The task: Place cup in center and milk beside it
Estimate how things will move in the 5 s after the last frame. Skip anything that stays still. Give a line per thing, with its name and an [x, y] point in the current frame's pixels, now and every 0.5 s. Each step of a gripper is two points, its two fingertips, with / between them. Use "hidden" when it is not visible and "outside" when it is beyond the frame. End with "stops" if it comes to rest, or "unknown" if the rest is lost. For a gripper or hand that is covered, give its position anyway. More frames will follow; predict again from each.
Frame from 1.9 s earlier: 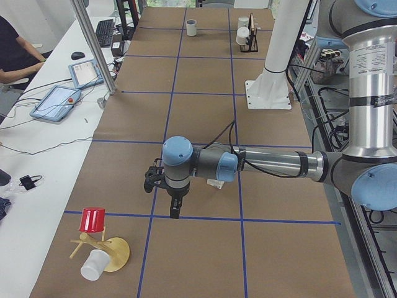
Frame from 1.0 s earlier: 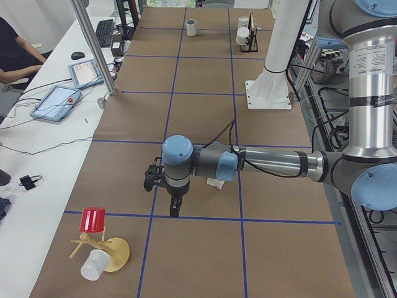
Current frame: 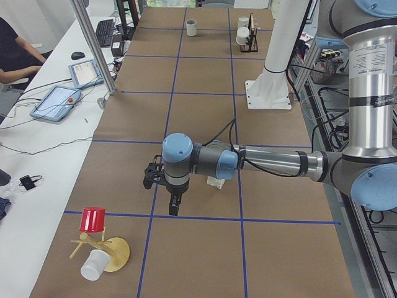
white mug: [191, 27] [191, 27] [191, 27] [191, 27] [191, 27] [191, 27] [191, 27] [191, 28] [189, 28] [182, 27] [176, 26]
robot's left gripper: [175, 213]/[180, 191] [175, 212]/[180, 191] [172, 208]/[178, 187] [166, 204]/[173, 184] [161, 204]/[167, 183] [160, 204]/[165, 183] [161, 204]/[166, 183] [162, 205]/[166, 184] [163, 204]/[168, 183] [163, 203]/[168, 182] [164, 201]/[169, 180]
robot's right gripper: [204, 14]/[207, 9] [204, 14]/[207, 9] [204, 14]/[206, 9] [198, 12]/[201, 8] [192, 22]/[192, 17] [189, 27]/[188, 22] [192, 28]/[189, 24] [194, 31]/[189, 27] [193, 32]/[191, 30] [191, 28]/[191, 28] [180, 25]/[179, 25]

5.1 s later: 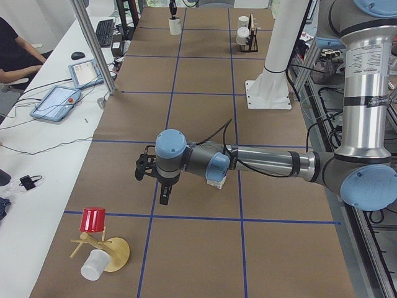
white mug: [175, 26] [174, 51] [176, 69] [178, 79] [176, 81] [174, 83] stops
robot's left gripper: [165, 201]/[169, 179] [165, 200]/[170, 179] [165, 201]/[170, 179] [165, 202]/[169, 180] [165, 202]/[169, 180] [165, 202]/[169, 180] [164, 184]/[169, 163] [183, 155]/[189, 137] [204, 155]/[210, 139] [211, 160]/[216, 144] [215, 162]/[221, 146]
robot's right gripper: [178, 27]/[178, 27] [177, 52]/[177, 52] [177, 71]/[177, 71] [180, 78]/[180, 78] [177, 80]/[177, 80] [175, 82]/[175, 80] [173, 74]/[173, 68] [176, 55]/[177, 50] [180, 39]/[182, 34] [184, 36]/[186, 30] [186, 36]/[187, 30]

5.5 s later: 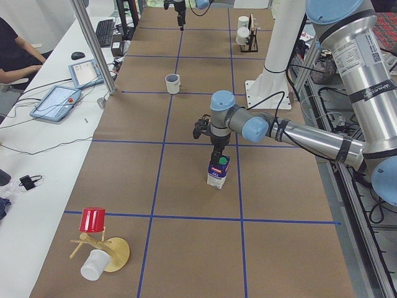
blue and white milk carton: [218, 171] [218, 171] [218, 171] [217, 168] [213, 161] [205, 145] [193, 123] [180, 101] [173, 87] stops
robot's left gripper: [215, 166]/[221, 150] [216, 169]/[222, 154] [217, 171]/[223, 155] [219, 169]/[224, 157] [216, 158]/[219, 151] [198, 133]/[200, 126] [185, 96]/[186, 91] [178, 91]/[179, 85] [172, 82]/[173, 77] [173, 79]/[173, 74] [172, 80]/[173, 71]

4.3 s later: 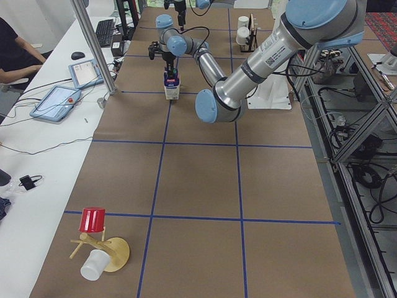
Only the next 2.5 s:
robot's left gripper: [172, 79]/[172, 74] [173, 79]/[173, 74] [170, 82]/[172, 71] [162, 110]/[167, 98] [159, 161]/[167, 146] [169, 208]/[173, 188]
robot's right gripper: [186, 37]/[188, 31] [186, 37]/[188, 31] [186, 37]/[188, 32] [186, 38]/[187, 32] [187, 26]/[189, 21] [194, 20]/[197, 15]

